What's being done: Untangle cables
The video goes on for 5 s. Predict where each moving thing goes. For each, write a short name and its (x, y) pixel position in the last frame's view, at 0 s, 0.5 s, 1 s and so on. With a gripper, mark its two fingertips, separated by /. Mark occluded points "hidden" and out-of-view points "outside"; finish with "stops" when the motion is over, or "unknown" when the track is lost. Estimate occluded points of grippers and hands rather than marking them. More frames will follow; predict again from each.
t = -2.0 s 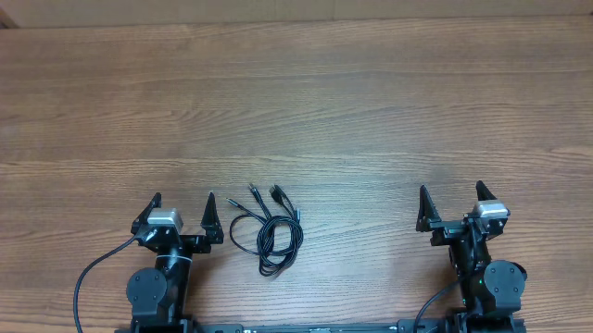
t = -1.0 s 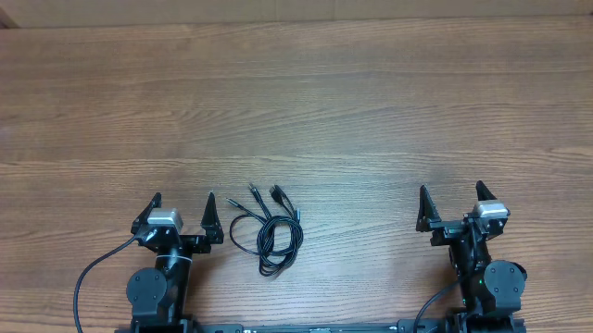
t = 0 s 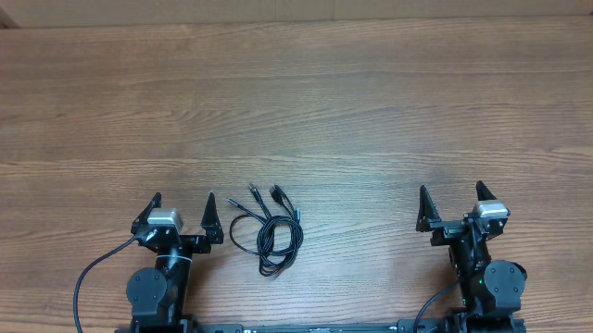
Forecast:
robot's left gripper: (162, 194)/(211, 195) (162, 194)/(211, 195) (162, 194)/(211, 195) (162, 194)/(211, 195) (162, 193)/(211, 194) (161, 192)/(211, 194) (163, 171)/(214, 176) (170, 136)/(221, 141) (226, 146)/(269, 160) (249, 160)/(289, 177) (245, 188)/(283, 204)

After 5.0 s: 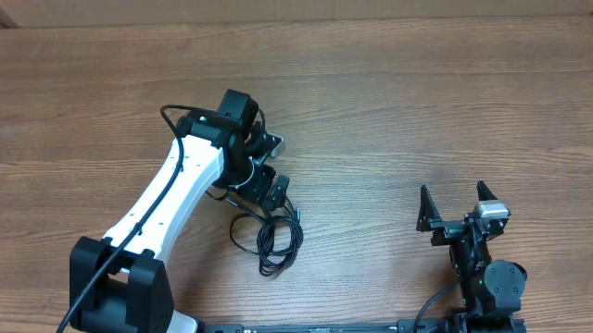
tangled black cable bundle: (271, 232) (271, 232) (271, 232) (271, 232) (271, 232) (273, 235) (274, 237) (274, 238) (275, 238) (281, 239) (302, 215)
robot's left gripper: (245, 188)/(283, 204) (253, 174)/(285, 199) (266, 193)/(295, 222) (264, 208)/(291, 238) (268, 213)/(288, 236) (274, 222)/(286, 237) (275, 225)/(285, 238) (277, 227)/(284, 235) (276, 226)/(285, 236) (281, 229)/(282, 230) (305, 208)/(305, 209)

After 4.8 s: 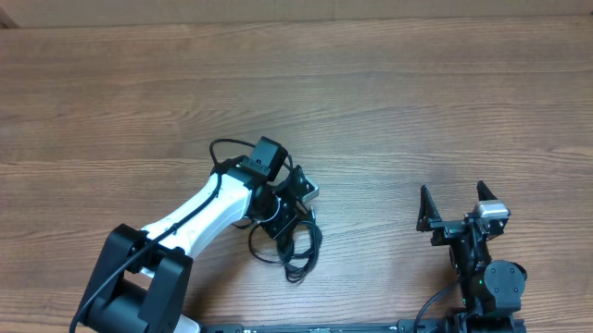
tangled black cable bundle: (288, 238) (322, 180) (312, 157) (311, 155) (326, 157) (343, 154) (362, 146) (381, 139) (389, 137) (389, 144) (382, 155)
robot's left gripper: (292, 227)/(292, 227) (321, 168)/(321, 168) (305, 144)/(305, 144) (301, 148)/(301, 148) (312, 146)/(313, 146) (314, 148)/(314, 148) (342, 141)/(342, 141) (360, 131)/(360, 131) (373, 129)/(373, 129) (380, 137)/(381, 137) (374, 145)/(375, 145)
robot's right gripper: (426, 187)/(476, 183) (426, 187)/(476, 183) (426, 187)/(476, 183) (426, 187)/(476, 183) (411, 194)/(446, 190) (420, 183)/(456, 186) (405, 170)/(436, 163) (394, 190)/(416, 180) (389, 179)/(409, 178) (396, 178)/(399, 177) (392, 176)/(392, 176)

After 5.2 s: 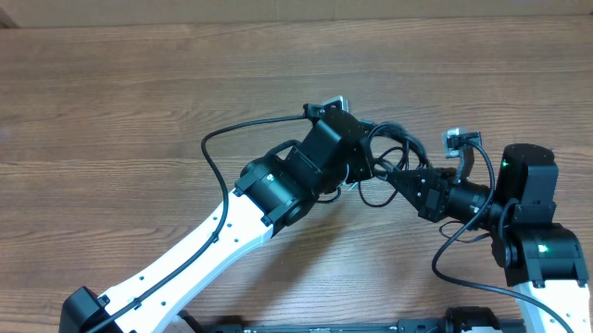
tangled black cable bundle: (380, 159) (374, 165) (369, 172) (360, 172) (348, 175) (343, 171) (338, 155) (356, 147) (370, 148) (378, 153) (380, 156)
robot's left gripper: (368, 153)/(368, 153) (360, 157)/(361, 157) (354, 162)/(355, 162) (330, 163)/(331, 163) (305, 186)/(305, 186) (299, 181)/(299, 181) (305, 169)/(305, 168) (336, 138)/(336, 138) (349, 139)/(349, 139) (359, 144)/(359, 144) (363, 148)/(363, 148)
robot's right gripper: (390, 177)/(390, 177) (390, 177)/(390, 177) (389, 177)/(389, 177) (389, 177)/(389, 177) (389, 177)/(389, 177) (396, 176)/(396, 176) (407, 174)/(411, 175) (397, 169)/(423, 179) (398, 169)/(422, 179) (407, 172)/(433, 184) (412, 171)/(439, 186)

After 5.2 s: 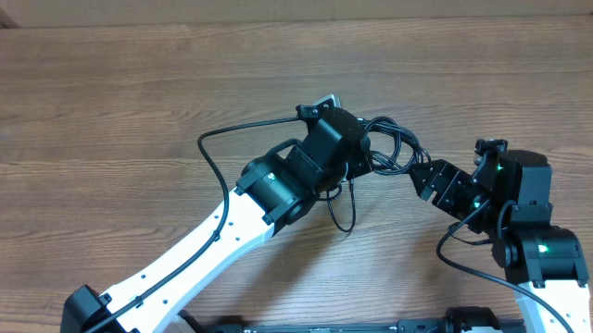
tangled black cable bundle: (381, 157) (379, 161) (378, 166) (366, 163) (364, 156) (364, 148) (367, 154) (365, 156) stops
robot's left gripper: (365, 149)/(365, 149) (378, 148)/(378, 148) (367, 160)/(368, 159) (347, 154)/(347, 153) (350, 143)/(350, 143) (342, 140)/(342, 139) (347, 146)/(347, 146) (343, 148)/(344, 148) stops
robot's right gripper: (412, 170)/(440, 186) (413, 170)/(441, 186) (417, 173)/(432, 181) (406, 166)/(414, 170) (387, 169)/(393, 169) (386, 170)/(393, 170) (385, 170)/(392, 170) (388, 170)/(390, 170) (388, 170)/(389, 170) (400, 176)/(400, 176) (411, 177)/(411, 177)

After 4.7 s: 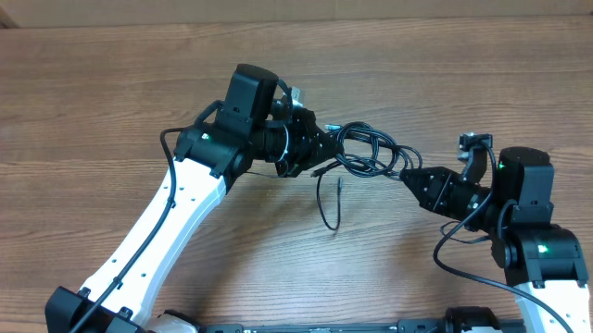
tangled black cable bundle: (365, 159) (367, 161) (356, 152) (360, 153) (368, 157) (374, 161) (377, 163) (372, 161) (367, 160) (363, 155) (353, 142)
robot's left gripper: (340, 148)/(340, 148) (342, 150)/(342, 150) (333, 143)/(334, 143) (337, 145)/(337, 145) (347, 154)/(347, 154) (353, 154)/(354, 154) (359, 159)/(359, 159) (357, 159)/(357, 159) (349, 154)/(349, 154) (345, 151)/(345, 150) (329, 137)/(330, 137)
robot's right gripper: (406, 176)/(406, 176) (417, 180)/(417, 180) (412, 174)/(428, 181) (400, 172)/(416, 176) (402, 173)/(418, 177) (407, 175)/(424, 179) (409, 174)/(427, 180) (412, 179)/(428, 186) (412, 180)/(427, 186) (411, 177)/(427, 183) (404, 160)/(414, 169)

